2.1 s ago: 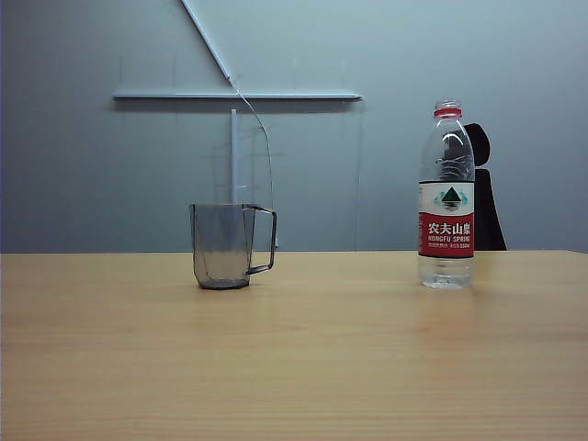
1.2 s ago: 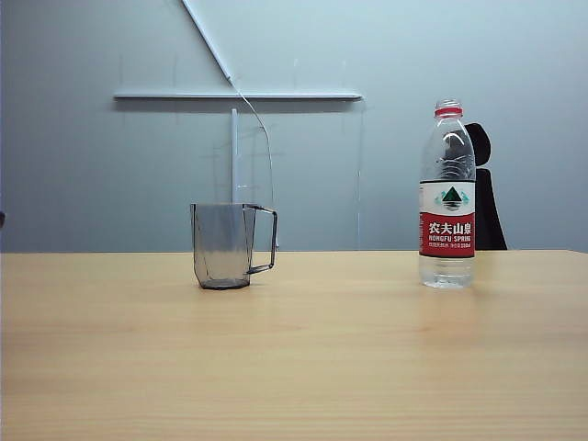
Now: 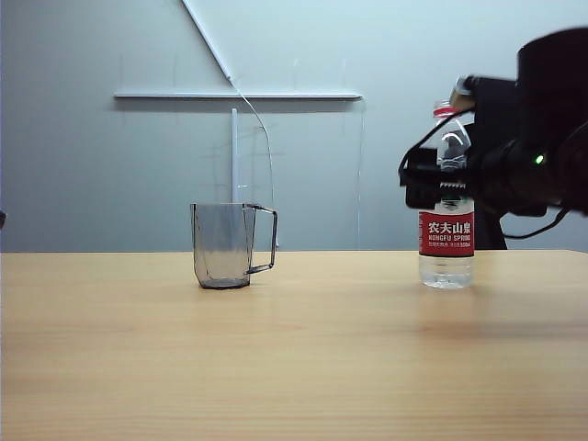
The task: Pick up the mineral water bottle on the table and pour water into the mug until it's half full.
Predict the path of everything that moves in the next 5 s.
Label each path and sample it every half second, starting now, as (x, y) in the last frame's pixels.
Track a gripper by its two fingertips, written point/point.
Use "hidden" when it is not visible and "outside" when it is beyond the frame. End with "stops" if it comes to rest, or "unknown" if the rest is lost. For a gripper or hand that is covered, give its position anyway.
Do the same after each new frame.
clear water bottle with red label: (447, 197) (447, 197) (447, 197) (437, 196) (351, 163) (316, 162) (309, 175) (315, 179) (320, 178) stops
robot's right gripper: (415, 191)/(480, 196) (414, 224)/(478, 227) (413, 218)/(475, 222) (416, 218)/(456, 218) (341, 184)/(374, 176) (312, 191)/(333, 169) (315, 203)/(326, 172) (328, 205)/(328, 170) (336, 204)/(331, 170) (338, 199)/(332, 164) (339, 196)/(333, 162)

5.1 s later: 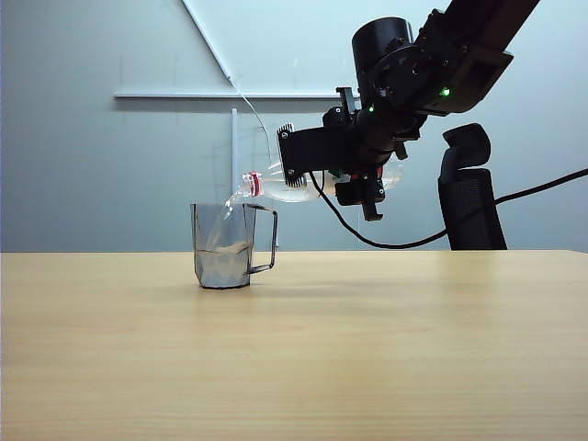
clear water bottle with red label: (324, 175) (326, 171) (330, 162) (369, 170) (415, 182) (409, 190) (406, 198) stops
robot's right gripper: (339, 196)/(333, 162) (336, 196)/(336, 162) (327, 204)/(348, 180) (333, 196)/(365, 200) (390, 204)/(424, 210) (384, 217)/(422, 221) (378, 210)/(430, 216) (398, 224)/(455, 229) (477, 148)/(516, 160) (538, 101)/(538, 101) (534, 135)/(535, 135)

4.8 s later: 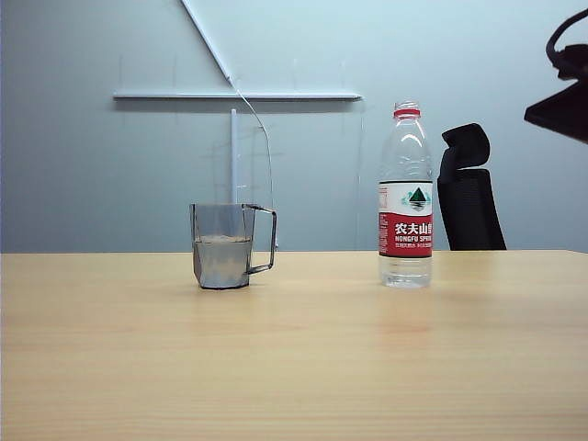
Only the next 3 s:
robot's right gripper: (535, 120)/(536, 120) (576, 140)/(577, 140) outside outside outside outside outside

